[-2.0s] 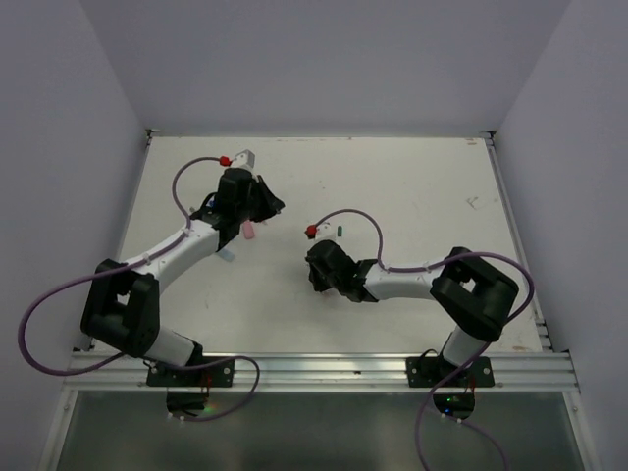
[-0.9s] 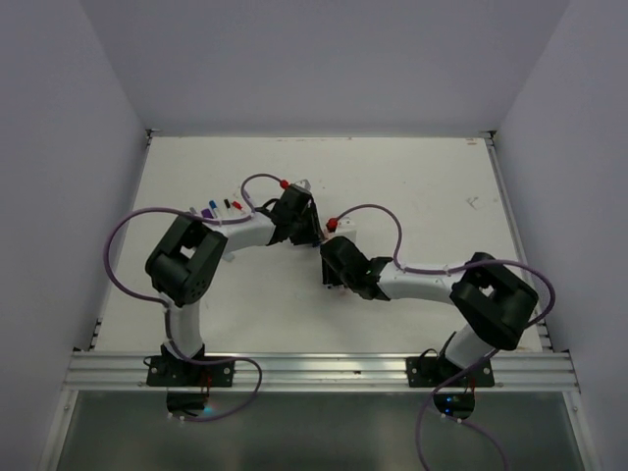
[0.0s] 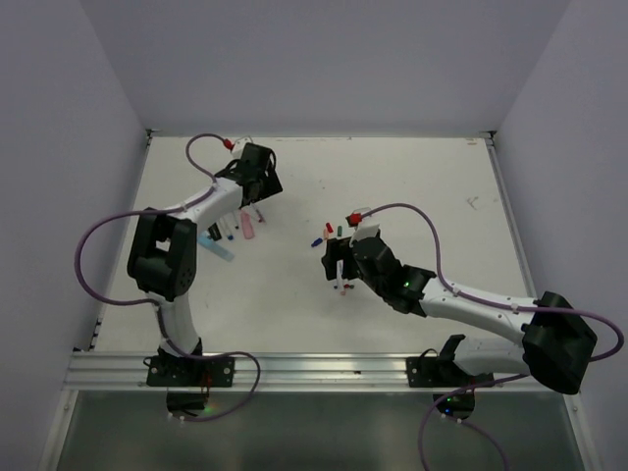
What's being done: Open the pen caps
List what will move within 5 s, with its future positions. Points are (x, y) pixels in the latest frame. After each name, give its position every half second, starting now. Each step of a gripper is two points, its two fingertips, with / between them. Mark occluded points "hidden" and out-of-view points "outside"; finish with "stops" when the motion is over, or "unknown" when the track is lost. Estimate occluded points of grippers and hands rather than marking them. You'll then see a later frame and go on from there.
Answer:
white pen with purple tip: (253, 205) (253, 205) (259, 205) (273, 219) (292, 209) (292, 211) (293, 223) (296, 234) (302, 248) (308, 262) (313, 261)
robot's left gripper: (252, 198)/(275, 189) (248, 204)/(261, 199) (258, 199)/(259, 199) (274, 216)/(275, 215) (292, 212)/(293, 212) (293, 216)/(294, 216) (285, 206)/(297, 205) (290, 206)/(295, 205) (288, 206)/(288, 206) (253, 153)/(254, 153) (276, 207)/(277, 207)
robot's right gripper: (323, 258)/(351, 250) (321, 259)/(352, 250) (319, 262)/(350, 252) (304, 259)/(333, 250) (288, 237)/(314, 230) (292, 232)/(296, 231) (293, 240)/(295, 239) (293, 244)/(295, 243) (294, 247)/(297, 246) (312, 279)/(314, 278) (316, 274)/(318, 274)

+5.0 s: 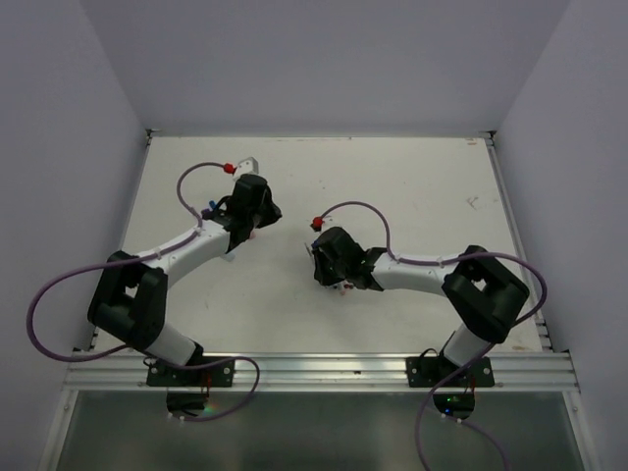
white pen with red ends: hidden (247, 212) (247, 212) (247, 212) (247, 212) (247, 212) (247, 212) (250, 210) (269, 216) (287, 227) (289, 226)
red pen cap: hidden (237, 205) (237, 205) hidden hidden hidden hidden (245, 201) (266, 205) (285, 214) (286, 211)
robot's left gripper: (277, 210)/(277, 210) (288, 227)/(288, 227) (302, 236)/(305, 235) (296, 235)/(308, 230) (260, 216)/(272, 210) (239, 204)/(249, 198) (233, 208)/(243, 202) (244, 198)/(245, 198) (268, 197)/(268, 197) (284, 207)/(285, 207) (285, 204)/(285, 204)
robot's right gripper: (317, 275)/(319, 274) (318, 275)/(326, 273) (315, 269)/(329, 265) (316, 268)/(331, 264) (317, 264)/(332, 259) (318, 264)/(333, 259) (317, 264)/(333, 259) (317, 264)/(333, 259) (301, 259)/(326, 250) (280, 234)/(304, 226) (286, 232)/(289, 231)

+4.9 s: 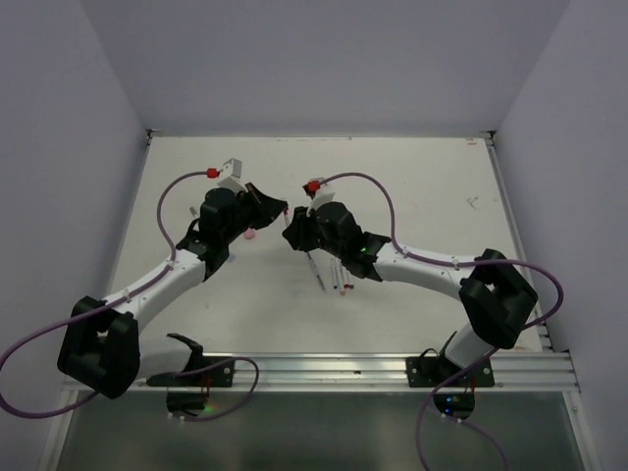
white pen with red ends: (289, 226) (290, 227) (290, 229) (289, 230) (289, 230) (291, 224) (288, 224) (301, 260) (309, 274) hidden hidden
red pen cap: (286, 211) (286, 215) (285, 217) (285, 216) (283, 213) (283, 207) (277, 204) hidden hidden (279, 226) (296, 240)
robot's left gripper: (284, 204)/(285, 204) (284, 208)/(291, 206) (285, 209)/(292, 207) (286, 205)/(288, 204) (284, 203)/(286, 202) (285, 189)/(287, 189) (271, 187)/(273, 186) (228, 147)/(230, 145) (248, 168)/(251, 166) (279, 218)/(281, 217) (298, 234)/(301, 233)
robot's right gripper: (285, 232)/(291, 230) (288, 235)/(290, 234) (288, 236)/(289, 235) (287, 236)/(289, 236) (285, 239)/(286, 239) (286, 230)/(287, 229) (283, 227)/(284, 226) (303, 276)/(304, 275) (305, 280)/(306, 279) (323, 269)/(324, 269) (321, 267)/(326, 266)

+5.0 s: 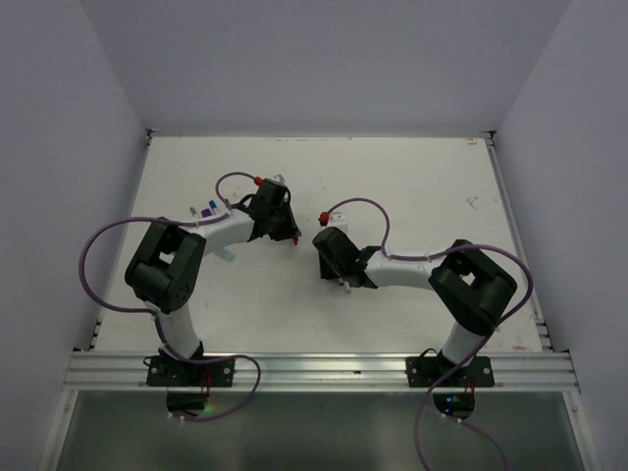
red pen cap: (295, 239) (309, 241) (309, 241) (309, 241) (309, 241) (309, 241) hidden hidden hidden hidden hidden
pink highlighter: hidden hidden (247, 226) (247, 226) (247, 226) (247, 226) (253, 232) (267, 228) (271, 228) stops
pink highlighter cap: hidden hidden hidden hidden (244, 218) (244, 218) (251, 224) (265, 221) (269, 221) stops
robot's left gripper: (297, 235)/(300, 234) (305, 236)/(315, 233) (273, 224)/(302, 215) (241, 224)/(265, 217) (240, 219)/(257, 214) (241, 220)/(251, 217) (247, 222)/(253, 220) (261, 220)/(267, 217) (264, 218)/(269, 215) stops
robot's right gripper: (321, 267)/(326, 266) (315, 270)/(325, 268) (311, 259)/(337, 251) (315, 257)/(345, 248) (316, 258)/(345, 249) (314, 261)/(342, 251) (299, 268)/(323, 258) (275, 248)/(294, 241) (271, 241)/(285, 236) (272, 238)/(282, 234) (271, 236)/(279, 233)

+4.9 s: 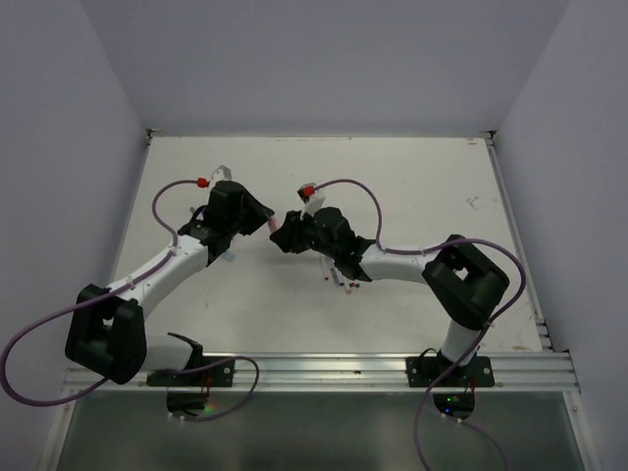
pink highlighter: (273, 225) (273, 224) (272, 223) (272, 223) (273, 221) (277, 222) (285, 223) (285, 232) (287, 229) (284, 225) (279, 221)
pink highlighter cap: (270, 218) (271, 217) (270, 217) (270, 217) (271, 215) (274, 215) (280, 212) (292, 226) (297, 223) (293, 219) (287, 214)
robot's left gripper: (267, 216)/(272, 212) (267, 214)/(271, 210) (266, 213)/(271, 209) (266, 214)/(270, 210) (266, 212)/(271, 208) (268, 212)/(272, 207) (270, 204)/(274, 200) (260, 198)/(271, 188) (248, 195)/(268, 186) (267, 210)/(280, 210) (272, 211)/(280, 211)
robot's right gripper: (271, 235)/(280, 233) (273, 235)/(277, 233) (271, 233)/(280, 230) (275, 231)/(279, 229) (274, 231)/(279, 229) (277, 232)/(281, 230) (288, 237)/(292, 236) (289, 243)/(292, 241) (292, 240)/(296, 238) (289, 235)/(292, 233) (282, 228)/(285, 225)

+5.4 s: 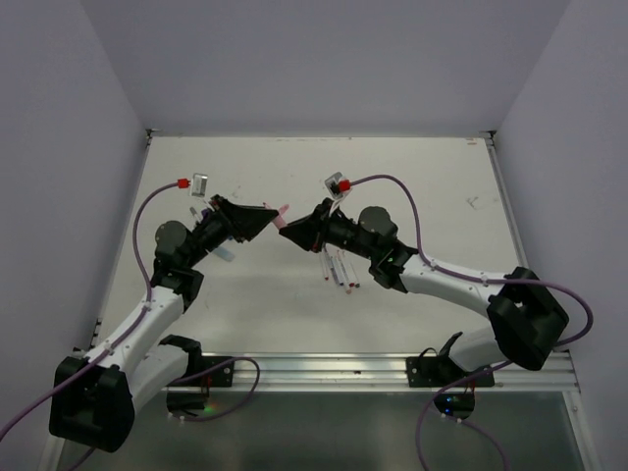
pink highlighter: (276, 218) (274, 216) (272, 218) (270, 219) (270, 219) (270, 219) (270, 218) (280, 238) (290, 257) (298, 265) (299, 264)
pink highlighter cap: (283, 210) (280, 207) (278, 207) (274, 205) (274, 206) (276, 215) (280, 238) (292, 258) (303, 277) (309, 284) (308, 281)
robot's left gripper: (270, 208)/(276, 210) (270, 206)/(273, 207) (270, 207)/(271, 207) (266, 205)/(267, 205) (267, 207)/(268, 208) (265, 206)/(267, 207) (265, 204)/(266, 205) (260, 203)/(268, 206) (229, 209)/(255, 203) (221, 238)/(250, 226) (218, 235)/(247, 222)
robot's right gripper: (281, 229)/(283, 226) (277, 229)/(280, 226) (275, 232)/(278, 229) (278, 241)/(290, 224) (269, 228)/(278, 193) (267, 240)/(270, 212) (267, 234)/(268, 223) (271, 239)/(273, 233) (292, 274)/(296, 271) (297, 274)/(303, 272) (307, 263)/(330, 254)

